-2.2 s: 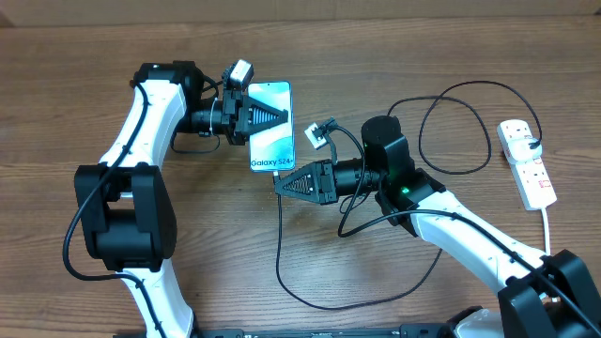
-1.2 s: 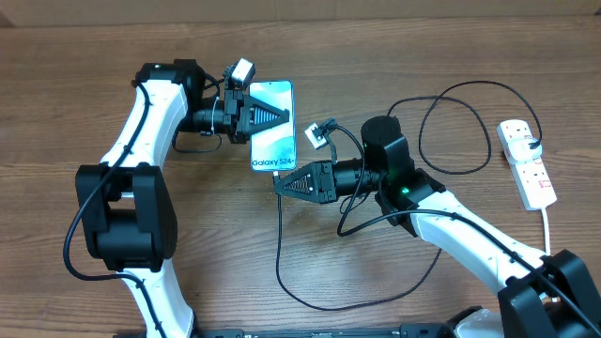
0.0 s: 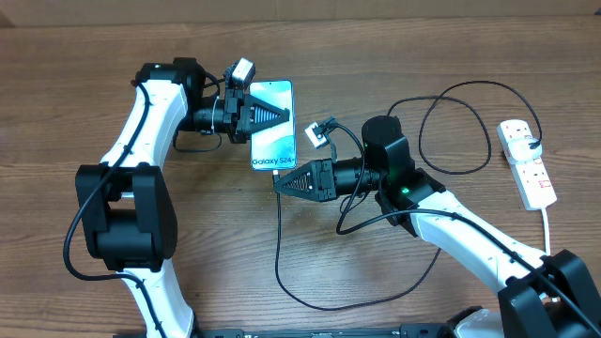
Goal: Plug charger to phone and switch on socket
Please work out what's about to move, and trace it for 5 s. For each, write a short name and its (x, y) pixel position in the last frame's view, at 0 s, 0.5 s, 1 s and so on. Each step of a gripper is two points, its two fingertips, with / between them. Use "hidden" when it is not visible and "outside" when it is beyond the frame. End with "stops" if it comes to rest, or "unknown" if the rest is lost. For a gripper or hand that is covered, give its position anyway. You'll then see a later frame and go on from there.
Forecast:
Galaxy S24+ phone: (273, 125) (277, 127) (277, 127) (276, 126) (276, 125) (275, 125) (274, 124) (273, 123) (273, 124) (285, 134) (283, 132)
robot's left gripper: (287, 117)/(287, 117) (293, 119)/(293, 119) (293, 119)/(293, 119) (293, 119)/(293, 119) (291, 118)/(291, 118) (290, 118)/(290, 118) (290, 117)/(290, 117) (287, 116)/(287, 116) (287, 115)/(287, 115) (300, 125)/(300, 125) (298, 125)/(298, 125)
robot's right gripper: (278, 186)/(278, 186) (278, 187)/(278, 187) (279, 186)/(279, 186) (279, 186)/(279, 186) (279, 185)/(279, 185) (279, 183)/(279, 183) (278, 180)/(278, 180) (277, 176)/(277, 176) (276, 173)/(276, 173) (282, 166)/(289, 169) (275, 191)/(283, 192)

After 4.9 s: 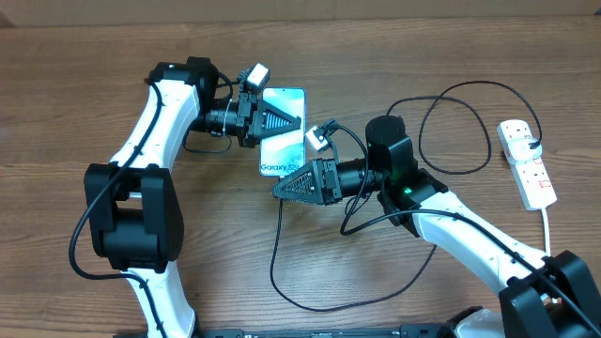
Galaxy S24+ phone: (283, 132) (283, 132) (282, 130) (280, 127) (280, 127) (281, 129) (280, 131) (280, 131) (287, 147) (289, 146) (291, 141)
black charger cable plug: (281, 184) (281, 184) (281, 182) (280, 180) (281, 179) (281, 181) (281, 184) (281, 184) (282, 199) (284, 199) (288, 194)
robot's left gripper: (298, 125)/(298, 125) (298, 125)/(298, 125) (298, 122)/(298, 122) (297, 120)/(297, 120) (296, 121)/(296, 120) (297, 123)/(297, 123) (297, 125)/(297, 125) (297, 126)/(297, 126) (305, 145)/(305, 145) (306, 143)/(306, 142) (308, 132)/(308, 132)
robot's right gripper: (276, 192)/(283, 193) (278, 192)/(281, 192) (279, 189)/(279, 189) (278, 184)/(278, 184) (279, 184)/(279, 184) (279, 186)/(279, 186) (279, 188)/(279, 188) (279, 188)/(279, 188) (282, 164)/(293, 163) (283, 165)/(291, 165) (284, 161)/(288, 163)

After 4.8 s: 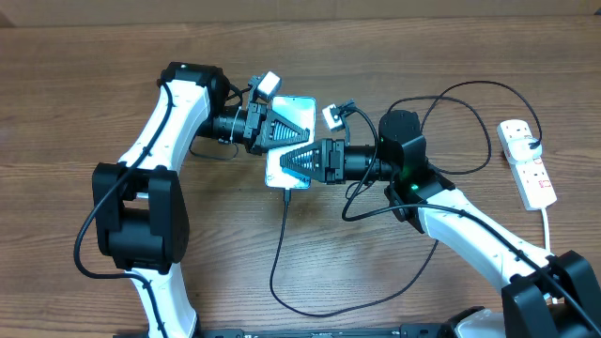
Galaxy S24+ phone: (290, 142) (291, 139) (292, 137) (292, 138) (295, 143) (315, 151) (328, 158) (326, 162) (324, 165) stops
black charger cable plug: (287, 195) (289, 192) (290, 191) (290, 191) (292, 195) (307, 200) (317, 202) (315, 204) (314, 206) stops
robot's left gripper: (307, 136)/(307, 136) (308, 130)/(308, 130) (308, 130)/(308, 130) (308, 131)/(308, 130) (308, 136)/(309, 130) (284, 149)/(301, 142) (240, 155)/(276, 152) (235, 137)/(272, 136) stops
robot's right gripper: (284, 160)/(288, 162) (286, 166)/(288, 168) (286, 166)/(291, 170) (288, 164)/(289, 165) (291, 169)/(291, 169) (311, 184)/(311, 184) (323, 182)/(323, 182) (319, 186)/(319, 186) (318, 186)/(318, 186) (317, 187)/(320, 188) (315, 186)/(324, 190)

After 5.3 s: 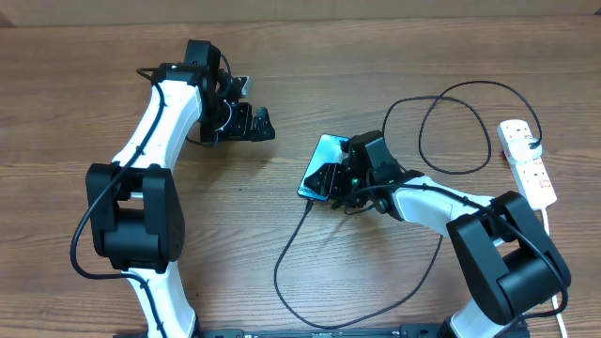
robot's right gripper: (309, 183)/(325, 190) (303, 180)/(326, 190) (301, 177)/(329, 190) (305, 172)/(335, 190) (322, 170)/(354, 191) (324, 169)/(356, 190) (348, 177)/(379, 203) (349, 181)/(381, 206) (352, 184)/(385, 208) (373, 196)/(373, 196) (390, 204)/(390, 204)

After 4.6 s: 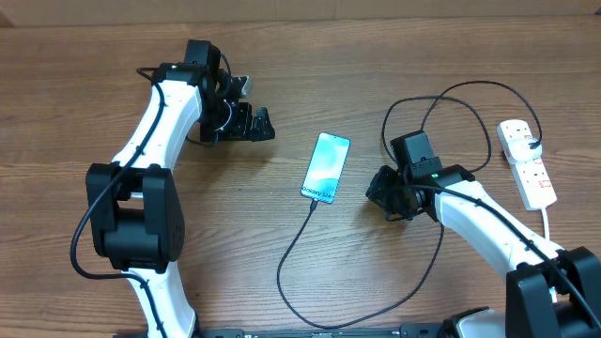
robot's right gripper: (373, 196)/(373, 196) (401, 194)/(401, 194) (487, 122)/(522, 160) (579, 124)/(599, 157) outside (583, 140)/outside (567, 143)/outside (563, 153)/(599, 186) (548, 159)/(584, 191) (544, 161)/(579, 192) (541, 161)/(575, 193)

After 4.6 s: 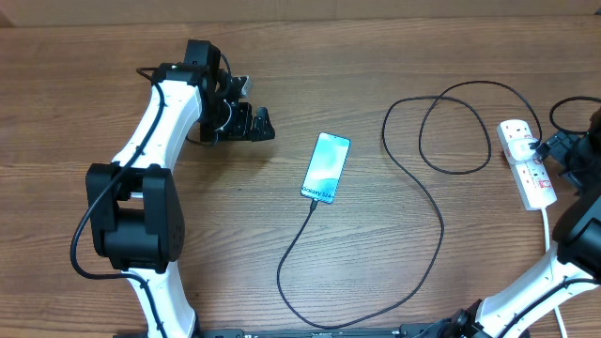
robot's right gripper: (544, 161)/(578, 192) (541, 161)/(574, 193) (539, 162)/(572, 194) (536, 164)/(569, 196) (532, 166)/(565, 199) (541, 164)/(570, 199) (545, 156)/(573, 192) (543, 158)/(572, 194) (538, 162)/(566, 197) (534, 165)/(562, 200) (530, 167)/(559, 201)

